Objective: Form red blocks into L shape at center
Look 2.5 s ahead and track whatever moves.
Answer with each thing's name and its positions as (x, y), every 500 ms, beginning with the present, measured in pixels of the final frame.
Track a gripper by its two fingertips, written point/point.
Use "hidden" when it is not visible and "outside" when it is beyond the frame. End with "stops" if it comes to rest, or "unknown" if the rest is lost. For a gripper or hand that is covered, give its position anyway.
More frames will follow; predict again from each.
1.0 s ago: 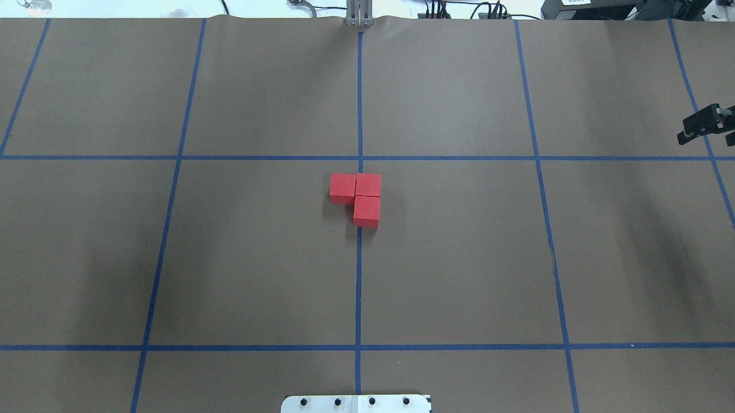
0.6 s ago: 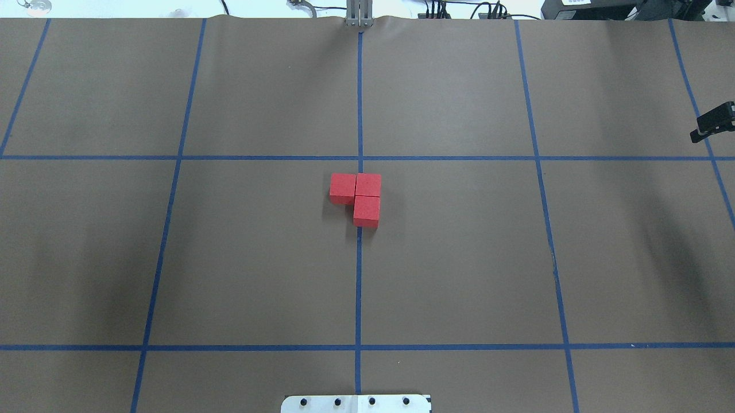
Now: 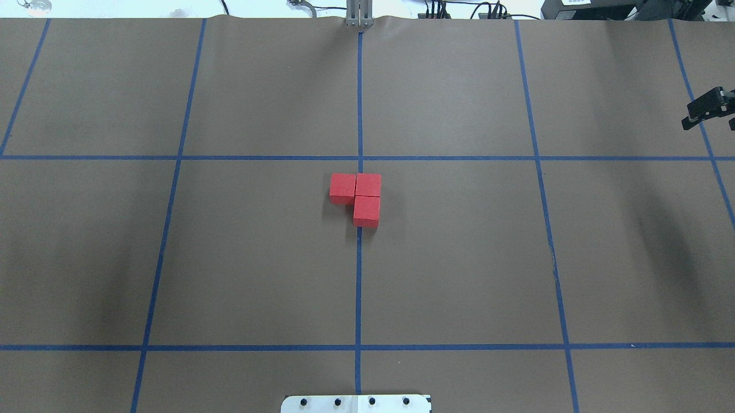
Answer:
robot's right gripper: (687, 127)/(731, 127) (686, 115)/(731, 113) (703, 128)/outside (723, 137)/outside outside outside

